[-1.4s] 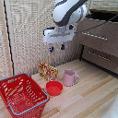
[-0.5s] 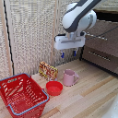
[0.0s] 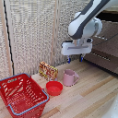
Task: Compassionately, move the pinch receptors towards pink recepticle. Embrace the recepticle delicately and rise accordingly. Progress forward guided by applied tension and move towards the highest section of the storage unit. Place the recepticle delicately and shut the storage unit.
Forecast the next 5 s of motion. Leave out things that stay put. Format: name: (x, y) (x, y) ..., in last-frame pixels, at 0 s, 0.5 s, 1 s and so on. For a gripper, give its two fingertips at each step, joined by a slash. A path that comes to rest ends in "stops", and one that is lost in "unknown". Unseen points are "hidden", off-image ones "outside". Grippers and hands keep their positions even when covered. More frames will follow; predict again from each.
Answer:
pink mug: (70, 78) (70, 78) (70, 78) (70, 77) (70, 75) (70, 73) (69, 66) (69, 56) (68, 45) (69, 31) (74, 17)
gripper: (81, 60)/(71, 61) (82, 65)/(72, 66) (82, 71)/(71, 72) (80, 75)/(70, 76) (76, 76)/(72, 76) (75, 74)/(74, 74) (75, 65)/(74, 65) (74, 56)/(74, 56) (74, 46)/(73, 46) (74, 32)/(73, 32) (79, 18)/(78, 18)

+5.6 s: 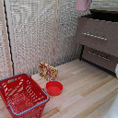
pink mug: (83, 2) (95, 0) (101, 5) hidden hidden hidden hidden hidden hidden hidden hidden
gripper: (90, 2)/(89, 2) outside (108, 3)/(108, 4) (106, 12)/(103, 12) (106, 11)/(96, 13) (103, 6)/(90, 9) (100, 5)/(87, 8) (98, 2)/(85, 6) outside/(86, 6) outside/(87, 8) (91, 9)/(81, 19)

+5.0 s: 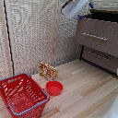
brown fabric drawer: (98, 34) (98, 34) (98, 34) (98, 34) (98, 34) (98, 34) (98, 34) (98, 34) (98, 34) (99, 33) (101, 31)
gripper: (91, 9)/(81, 19) (90, 18)/(81, 29) (90, 23)/(83, 33) (87, 25)/(80, 36) (88, 28)/(82, 39) (91, 30)/(85, 40) (91, 32)/(86, 42) (90, 34)/(86, 41) (90, 35)/(89, 36) (91, 33)/(90, 35) (95, 30)/(95, 32)

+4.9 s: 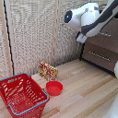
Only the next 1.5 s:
brown fabric drawer: (101, 32) (104, 30) (106, 30) (106, 30)
gripper: (94, 31)/(93, 33) (101, 29)/(100, 30) (104, 29)/(103, 30) (104, 27)/(101, 32)

